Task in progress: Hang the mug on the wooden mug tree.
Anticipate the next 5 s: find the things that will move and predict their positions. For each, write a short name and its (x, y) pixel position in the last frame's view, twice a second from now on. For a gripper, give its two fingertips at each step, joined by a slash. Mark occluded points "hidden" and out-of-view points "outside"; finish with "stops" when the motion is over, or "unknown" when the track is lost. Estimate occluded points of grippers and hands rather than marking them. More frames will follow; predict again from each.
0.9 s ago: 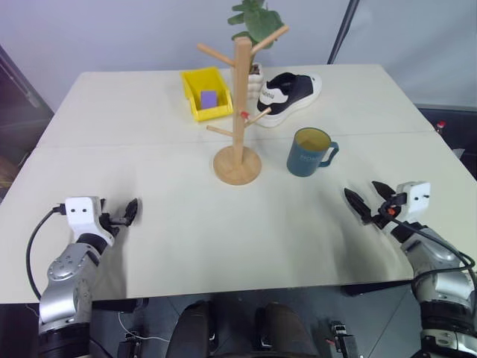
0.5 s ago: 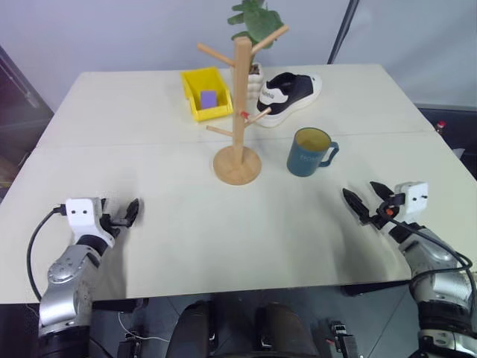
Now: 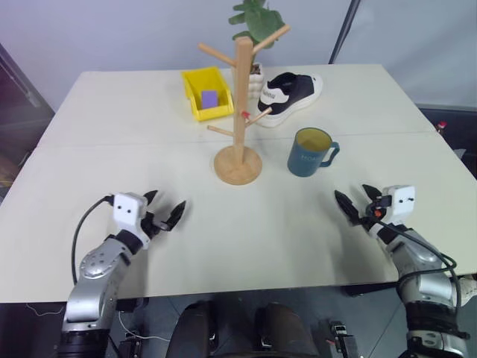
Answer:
teal mug with yellow interior: (310, 152) (310, 152) (310, 152) (308, 151) (306, 155) (259, 156) (240, 155) (238, 148) (236, 142) (240, 142) (240, 142)
left gripper: (157, 190)/(186, 201) (218, 196)/(240, 222) (230, 189)/(250, 219) (230, 185)/(251, 214) (225, 181)/(247, 210) (202, 170)/(225, 197) (191, 162)/(214, 187) (188, 152)/(212, 180) (186, 142)/(209, 172) (167, 148)/(193, 167) (145, 161)/(174, 171)
right gripper: (335, 190)/(362, 184) (330, 176)/(359, 172) (327, 166)/(356, 163) (321, 157)/(346, 151) (322, 155)/(328, 153) (278, 138)/(282, 134) (259, 131)/(262, 126) (255, 128)/(259, 122) (251, 125)/(256, 119) (283, 134)/(299, 121) (306, 162)/(325, 151)

